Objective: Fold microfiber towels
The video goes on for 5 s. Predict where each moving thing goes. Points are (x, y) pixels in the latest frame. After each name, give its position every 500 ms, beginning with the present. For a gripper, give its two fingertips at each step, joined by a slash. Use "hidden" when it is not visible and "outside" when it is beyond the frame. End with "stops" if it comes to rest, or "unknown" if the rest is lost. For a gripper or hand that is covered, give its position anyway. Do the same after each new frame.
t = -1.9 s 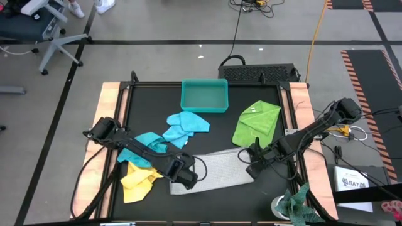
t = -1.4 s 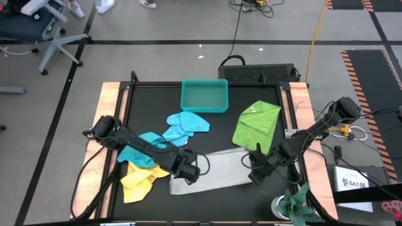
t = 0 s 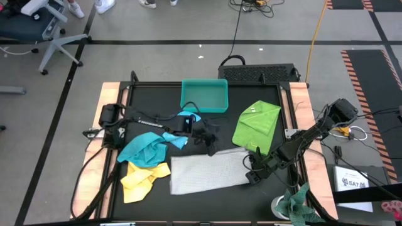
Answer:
white microfiber towel: (212, 171) (212, 171) (212, 171) (216, 173) (218, 174) (217, 173) (214, 174) (210, 174) (204, 175) (198, 176) (195, 176)
robot's left gripper: (219, 141)/(219, 142) (209, 154)/(209, 154) (202, 164)/(203, 164) (197, 170)/(197, 170) (188, 163)/(188, 163) (183, 163)/(184, 163) (184, 163)/(184, 163) (173, 159)/(173, 159) (163, 164)/(163, 164) (154, 172)/(154, 172) (153, 174)/(153, 174)
robot's right gripper: (250, 182)/(254, 179) (247, 180)/(251, 177) (247, 177)/(250, 176) (255, 180)/(255, 180) (253, 182)/(255, 181) (247, 180)/(249, 178) (250, 179)/(250, 179) (239, 175)/(239, 175) (215, 177)/(215, 177) (196, 187)/(196, 187) (187, 180)/(187, 180)

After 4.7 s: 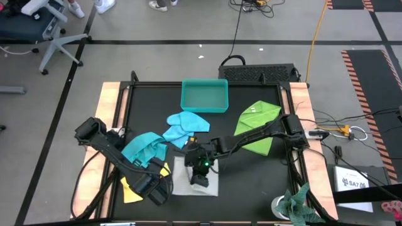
robot's left gripper: (153, 174)/(153, 174) (154, 175)/(154, 175) (154, 175)/(154, 175) (176, 186)/(176, 186) (179, 188)/(179, 188) (177, 187)/(181, 188) (175, 188)/(181, 189) (179, 191)/(185, 192) (180, 191)/(181, 191) (174, 187)/(174, 187) (168, 188)/(169, 188)
robot's right gripper: (191, 184)/(191, 184) (187, 180)/(187, 180) (182, 182)/(181, 176) (199, 167)/(199, 161) (215, 149)/(214, 142) (224, 144)/(223, 137) (228, 148)/(227, 141) (226, 148)/(226, 141) (226, 148)/(226, 141) (226, 148)/(226, 142) (218, 160)/(217, 157)

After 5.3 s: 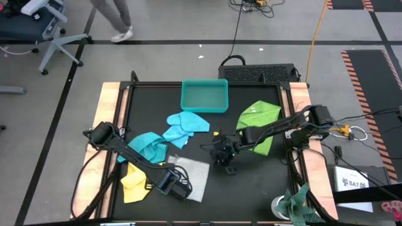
white microfiber towel: (186, 179) (193, 177) (201, 174) (208, 172) (215, 166) (213, 163) stops
robot's left gripper: (168, 188)/(169, 188) (169, 189)/(169, 189) (172, 190)/(173, 190) (187, 189)/(187, 189) (197, 172)/(197, 172) (195, 163)/(196, 163) (192, 164)/(194, 165) (185, 162)/(191, 163) (192, 167)/(197, 170) (203, 170)/(204, 172) (204, 166)/(202, 171)
robot's right gripper: (214, 167)/(214, 167) (204, 177)/(204, 177) (211, 174)/(211, 174) (235, 169)/(235, 169) (239, 169)/(239, 169) (240, 170)/(239, 168) (239, 170)/(238, 168) (239, 170)/(238, 168) (240, 168)/(240, 166) (239, 166)/(238, 164) (236, 165)/(237, 160)

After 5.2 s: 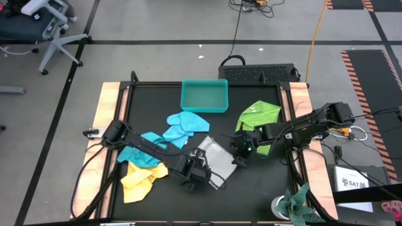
robot's left gripper: (200, 165)/(198, 171) (201, 169)/(199, 175) (213, 173)/(216, 177) (222, 191)/(222, 191) (214, 177)/(214, 177) (204, 162)/(204, 162) (200, 158)/(200, 158) (201, 158)/(201, 158) (206, 166)/(206, 166) (203, 175)/(203, 175) (205, 167)/(205, 167)
robot's right gripper: (231, 163)/(233, 158) (230, 162)/(232, 157) (240, 164)/(241, 159) (244, 160)/(244, 154) (243, 158)/(244, 153) (235, 165)/(235, 161) (228, 167)/(228, 167) (230, 168)/(230, 168) (237, 163)/(237, 163) (232, 165)/(232, 165) (239, 164)/(239, 164)

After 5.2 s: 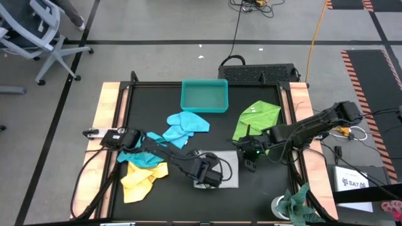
white microfiber towel: (215, 169) (215, 169) (215, 169) (215, 170) (215, 170) (216, 168) (222, 162) (231, 155) (224, 156) (209, 159) (208, 160)
robot's left gripper: (205, 165)/(205, 165) (204, 163)/(204, 163) (204, 163)/(204, 163) (203, 157)/(203, 157) (198, 148)/(198, 148) (195, 150)/(195, 150) (192, 152)/(192, 152) (191, 153)/(191, 154) (192, 153)/(192, 153) (188, 153)/(188, 153) (191, 161)/(191, 161)
robot's right gripper: (240, 161)/(240, 161) (237, 159)/(239, 156) (234, 158)/(236, 155) (234, 157)/(235, 156) (233, 158)/(233, 158) (229, 154)/(229, 154) (235, 148)/(235, 148) (242, 143)/(242, 143) (226, 146)/(226, 146) (208, 147)/(208, 147) (211, 147)/(211, 147)

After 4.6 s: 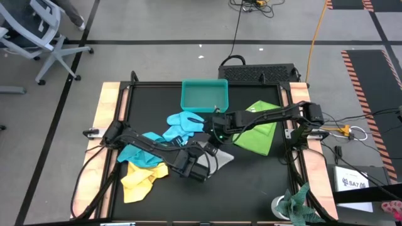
white microfiber towel: (209, 159) (208, 161) (209, 161) (208, 161) (207, 159) (206, 160) (196, 162) (189, 163) stops
robot's left gripper: (189, 153)/(189, 153) (194, 163)/(194, 163) (196, 169)/(196, 169) (202, 165)/(202, 165) (199, 159)/(199, 159) (174, 161)/(174, 161) (174, 168)/(174, 168) (171, 171)/(171, 171) stops
robot's right gripper: (209, 147)/(209, 147) (211, 147)/(211, 147) (216, 146)/(216, 146) (211, 145)/(211, 145) (210, 144)/(210, 144) (208, 144)/(208, 144) (195, 152)/(195, 152) (182, 159)/(182, 159) (177, 158)/(178, 155) (197, 169)/(196, 165) (209, 170)/(207, 165)

